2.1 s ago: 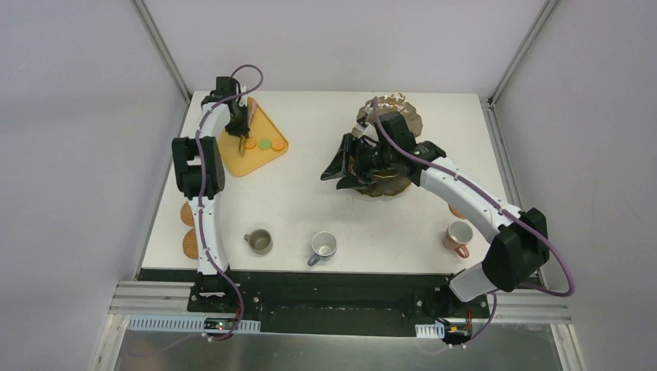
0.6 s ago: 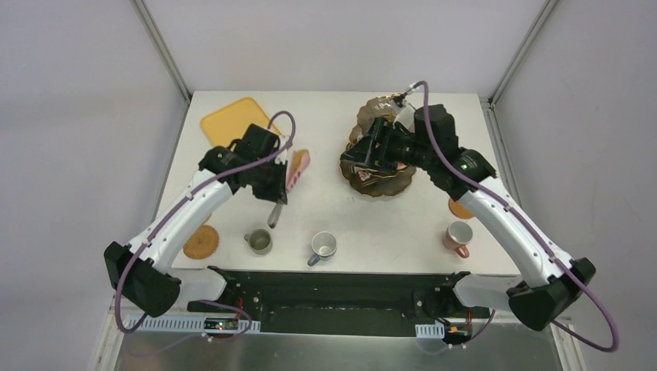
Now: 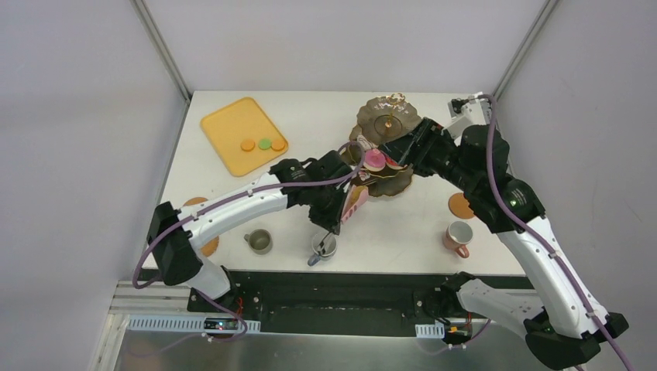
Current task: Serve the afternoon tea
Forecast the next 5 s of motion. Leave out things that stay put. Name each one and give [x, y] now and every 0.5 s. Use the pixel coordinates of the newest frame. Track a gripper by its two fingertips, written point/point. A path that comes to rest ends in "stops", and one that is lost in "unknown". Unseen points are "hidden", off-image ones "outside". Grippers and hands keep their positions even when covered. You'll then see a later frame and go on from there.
pink-tipped metal tongs: [344, 216] [372, 209] [382, 202] [385, 198] [386, 196] [386, 195] [386, 194] [385, 191] [381, 188] [357, 185] [292, 179]
golden-brown pastry: [356, 194] [383, 189] hidden hidden hidden hidden hidden [394, 181] stops
robot's left gripper: [338, 231]/[338, 232] [368, 225]/[369, 225] [375, 217]/[376, 217] [376, 211]/[377, 211] [375, 207]/[381, 209] [374, 206]/[382, 209] [373, 205]/[381, 208] [372, 202]/[380, 205] [368, 198]/[376, 201] [362, 194]/[370, 198] [283, 188]/[292, 189]
robot's right gripper: [382, 146]/[398, 150] [411, 148]/[428, 155] [424, 155]/[441, 163] [425, 157]/[441, 165] [424, 157]/[440, 166] [422, 159]/[438, 168] [420, 161]/[436, 169] [418, 163]/[433, 171] [416, 162]/[432, 171] [414, 159]/[430, 168] [407, 157]/[423, 165]

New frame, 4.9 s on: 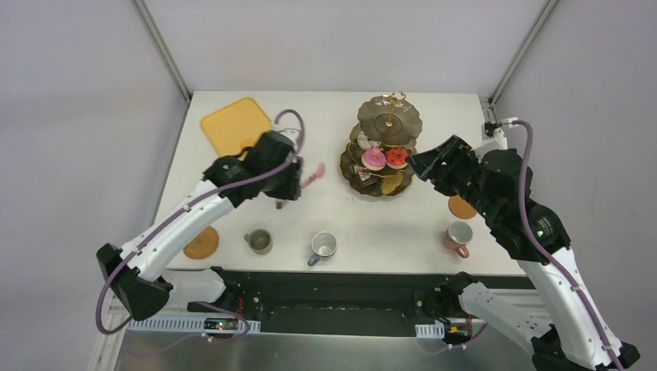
pink-tipped metal tongs: [299, 182] [246, 157] [244, 141] [246, 136] [247, 137] [246, 140] [242, 138] [238, 137] [239, 141] [248, 156] [248, 157]
robot's left gripper: [291, 191]/[300, 193] [237, 164]/[245, 161] [240, 146]/[247, 143] [246, 148]/[253, 146] [245, 150]/[253, 148] [245, 153]/[252, 152] [240, 155]/[248, 152] [236, 154]/[243, 150] [236, 155]/[245, 151] [238, 160]/[247, 155] [243, 165]/[260, 159]
robot's right gripper: [409, 157]/[425, 165] [393, 148]/[411, 154] [397, 143]/[415, 149] [402, 141]/[419, 148] [403, 140]/[425, 148] [414, 132]/[440, 140] [413, 133]/[439, 141] [412, 133]/[438, 141] [412, 133]/[437, 142] stops

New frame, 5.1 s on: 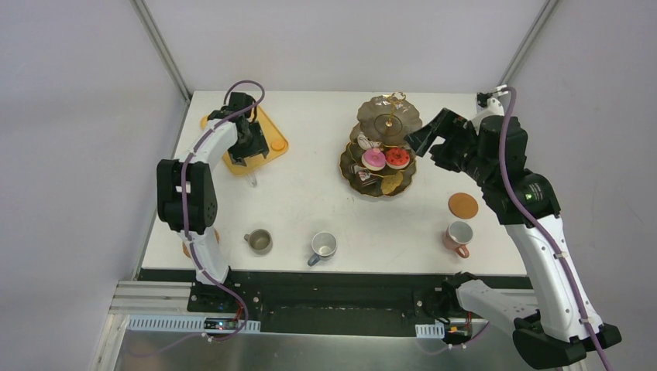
robot's left gripper: [245, 164]/[262, 158] [237, 163]/[255, 156] [238, 168]/[255, 162] [244, 170]/[251, 167] [242, 172]/[247, 170] [239, 167]/[247, 163] [236, 169]/[251, 162] [238, 164]/[256, 160] [232, 177]/[251, 173] [238, 177]/[249, 174] [233, 169]/[247, 165]

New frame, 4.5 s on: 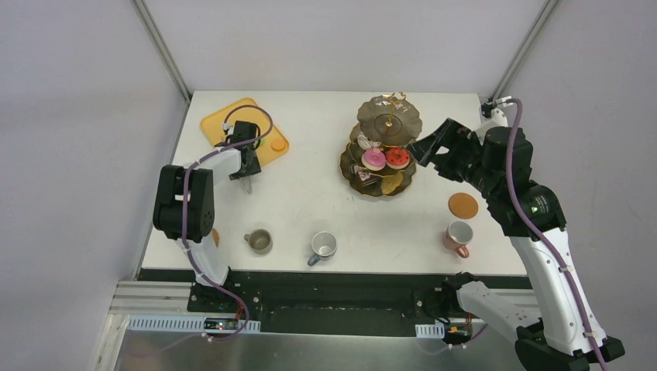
pink-tipped metal tongs: [244, 164] [244, 164] [244, 164] [245, 163] [244, 157] [238, 145] [227, 137] [229, 145] [228, 147] stops
robot's left gripper: [238, 176]/[249, 174] [233, 168]/[247, 165] [237, 168]/[248, 164] [238, 170]/[248, 167] [243, 166]/[249, 164] [237, 150]/[242, 149] [230, 148]/[235, 145] [231, 158]/[235, 157] [229, 164]/[235, 163] stops

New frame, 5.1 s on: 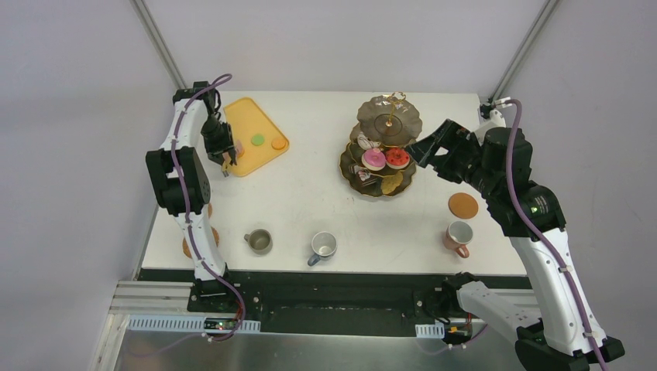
pink-tipped metal tongs: [228, 151] [230, 152] [233, 153] [233, 153] [236, 153] [238, 154] [238, 154] [235, 149] [267, 138] [337, 135] [366, 144]
orange round cookie: [238, 151] [238, 151] [238, 151] [238, 151] hidden hidden hidden hidden hidden [359, 106] [384, 118]
robot's left gripper: [228, 167]/[235, 165] [230, 167]/[237, 165] [232, 168]/[240, 165] [232, 168]/[239, 165] [236, 169]/[244, 167] [237, 167]/[246, 165] [238, 167]/[243, 166] [235, 161]/[239, 161] [277, 141]/[282, 141] [329, 148]/[334, 150] [358, 156]/[363, 158]
robot's right gripper: [409, 148]/[433, 156] [409, 148]/[433, 156] [409, 148]/[433, 156] [409, 148]/[433, 156] [409, 148]/[432, 157] [409, 148]/[433, 156] [409, 148]/[433, 156] [409, 147]/[433, 156] [433, 136]/[461, 147] [452, 131]/[481, 146] [452, 133]/[481, 148]

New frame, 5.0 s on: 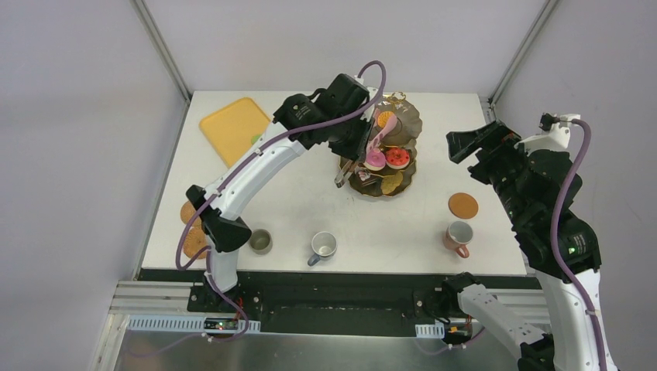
pink-tipped metal tongs: [366, 145] [366, 142] [368, 144] [295, 126] [253, 122] [243, 136] [251, 130] stops
robot's left gripper: [358, 156]/[363, 158] [357, 153]/[363, 155] [357, 152]/[366, 155] [333, 136]/[342, 137] [233, 140]/[242, 137] [244, 156]/[252, 153] [251, 147]/[259, 145] [252, 149]/[260, 147] stops
robot's right gripper: [452, 134]/[481, 148] [451, 135]/[481, 149] [451, 135]/[481, 149] [450, 134]/[479, 149] [438, 135]/[468, 148] [435, 138]/[465, 152] stops

